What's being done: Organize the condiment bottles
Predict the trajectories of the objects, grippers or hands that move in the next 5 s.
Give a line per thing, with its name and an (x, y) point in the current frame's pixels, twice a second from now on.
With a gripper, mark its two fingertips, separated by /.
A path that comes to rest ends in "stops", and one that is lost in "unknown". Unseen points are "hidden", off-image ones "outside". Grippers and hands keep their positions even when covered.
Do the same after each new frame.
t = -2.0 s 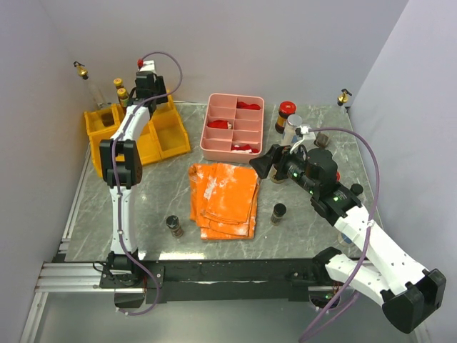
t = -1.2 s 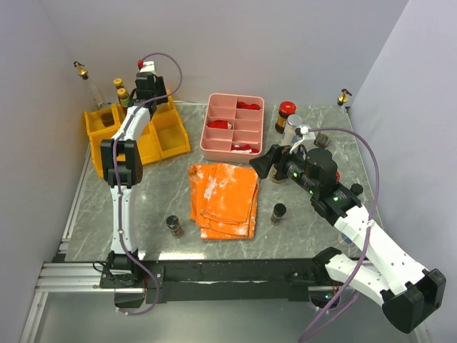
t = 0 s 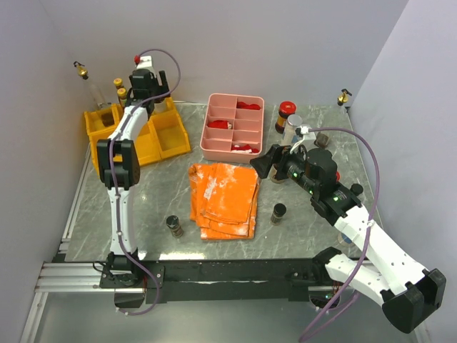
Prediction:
small black-lidded spice jar: (174, 226) (174, 226) (174, 226) (174, 226) (174, 226) (175, 227) (179, 212) (179, 171) (170, 132) (167, 126) (169, 124)
robot's left gripper: (147, 90)/(166, 88) (155, 86)/(177, 83) (149, 150)/(173, 147) (157, 188)/(177, 187) (160, 207)/(178, 205) (166, 219)/(183, 218) (169, 221)/(179, 221) (178, 166)/(189, 166) (164, 130)/(174, 129) (165, 126)/(174, 125) (165, 125)/(174, 124)

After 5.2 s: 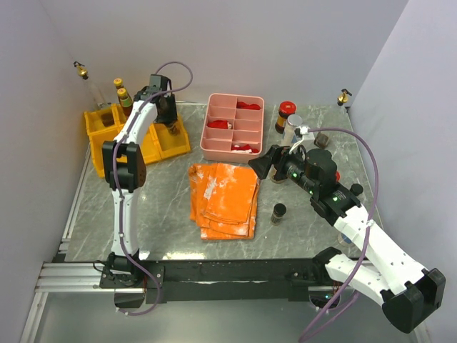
tall glass oil bottle with gold spout: (331, 123) (331, 123) (331, 123) (331, 123) (331, 123) (331, 123) (331, 123) (327, 121) (316, 111) (297, 109) (249, 126)
robot's left gripper: (165, 123)/(175, 122) (164, 122)/(177, 120) (151, 106)/(174, 102) (179, 114)/(204, 116) (161, 136)/(188, 139) (163, 134)/(190, 137) (163, 133)/(190, 137) (156, 132)/(184, 134) (142, 132)/(171, 132) (132, 134)/(161, 132) (126, 134)/(156, 130)
robot's right gripper: (250, 161)/(269, 158) (250, 161)/(269, 158) (251, 160)/(272, 158) (268, 142)/(292, 146) (324, 109)/(348, 121) (332, 105)/(352, 115) (334, 96)/(350, 102) (334, 96)/(345, 99) (318, 87)/(330, 88) (291, 70)/(304, 70) (256, 92)/(267, 90)

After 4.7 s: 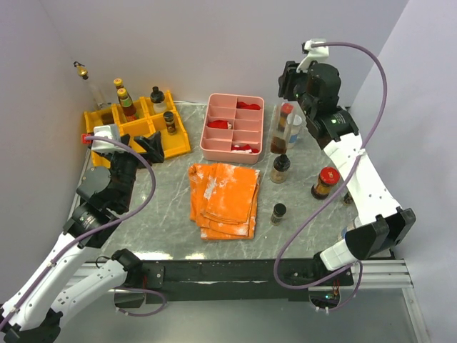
tall glass oil bottle with gold spout: (283, 120) (218, 131) (174, 179) (165, 183) (165, 183) (165, 183) (165, 183) (168, 183) (165, 181) hidden (88, 113)
robot's left gripper: (129, 134)/(159, 131) (120, 135)/(150, 131) (99, 151)/(126, 145) (99, 160)/(125, 154) (117, 161)/(143, 156) (138, 164)/(165, 161) (153, 166)/(174, 163) (154, 164)/(168, 161) (153, 161)/(163, 159) (126, 137)/(137, 133) (83, 95)/(94, 91)
robot's right gripper: (279, 78)/(292, 78) (211, 112)/(223, 107) (155, 162)/(164, 155) (149, 165)/(158, 158) (146, 170)/(167, 153) (186, 172)/(209, 156) (222, 185)/(244, 168) (230, 188)/(251, 172) (234, 187)/(255, 171) (241, 187)/(262, 170) (244, 192)/(264, 175)

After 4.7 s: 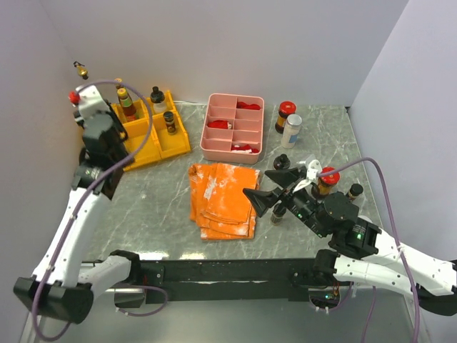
tall glass oil bottle with gold spout: hidden (88, 113) (93, 100) (96, 101) stops
robot's left gripper: (96, 116)/(107, 111) (68, 90)/(79, 85) (72, 78)/(82, 75) (78, 78)/(88, 76) (78, 78)/(87, 75) (84, 85)/(92, 82) (83, 89)/(95, 85) (76, 88)/(99, 81) (76, 92)/(99, 80) (147, 126)/(172, 124) (156, 156)/(179, 159)
robot's right gripper: (243, 188)/(264, 171) (243, 195)/(263, 178) (244, 192)/(264, 177) (243, 189)/(265, 175) (242, 189)/(264, 175) (242, 189)/(263, 175) (242, 188)/(264, 175) (241, 190)/(262, 176) (238, 189)/(261, 178) (240, 182)/(264, 177) (261, 194)/(283, 195)

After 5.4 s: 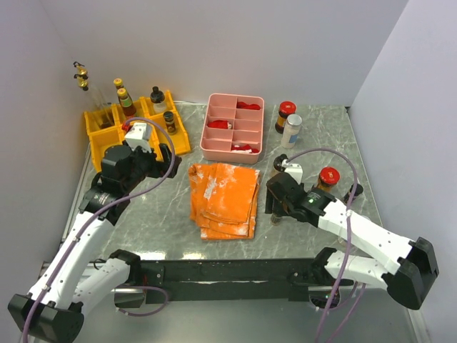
small black-lidded spice jar: (278, 213) hidden hidden (169, 212) (166, 214) (166, 214) (166, 214) (166, 214) (166, 214) (167, 210) (170, 201)
robot's left gripper: (157, 155)/(180, 158) (141, 153)/(167, 153) (97, 159)/(125, 149) (82, 166)/(108, 152) (83, 165)/(110, 151) (92, 162)/(117, 148) (116, 173)/(140, 158) (139, 200)/(158, 187) (152, 212)/(168, 200) (160, 213)/(171, 206) (163, 202)/(173, 197)
robot's right gripper: (269, 206)/(287, 207) (266, 204)/(278, 204) (199, 192)/(211, 189) (162, 213)/(173, 207) (160, 213)/(172, 207) (158, 216)/(178, 206) (188, 207)/(212, 195) (227, 208)/(251, 198) (229, 208)/(254, 198) stops

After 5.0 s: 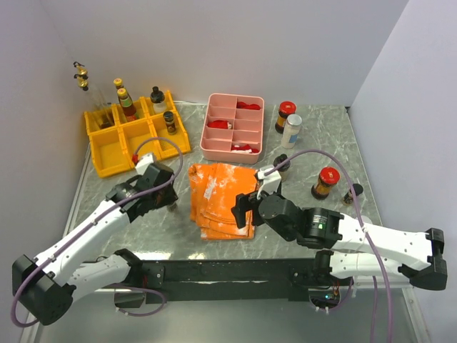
small black-lidded spice jar: (170, 201) hidden (169, 130) (171, 130) (171, 129) (171, 129) (171, 129) (171, 129) hidden hidden (171, 129)
robot's left gripper: (164, 199)/(174, 194) (172, 142)/(183, 140) (164, 125)/(174, 122) (168, 125)/(178, 122) (167, 125)/(176, 123) (166, 124)/(179, 121) (162, 124)/(183, 120) (159, 120)/(182, 116) (162, 142)/(184, 139) (162, 140)/(184, 138) (154, 140)/(177, 136)
robot's right gripper: (233, 208)/(257, 198) (237, 206)/(261, 196) (239, 203)/(263, 193) (238, 202)/(262, 192) (237, 201)/(262, 191) (237, 200)/(262, 191) (237, 199)/(262, 191) (255, 181)/(281, 180) (296, 166)/(319, 177) (320, 166)/(341, 182) (316, 172)/(336, 186)

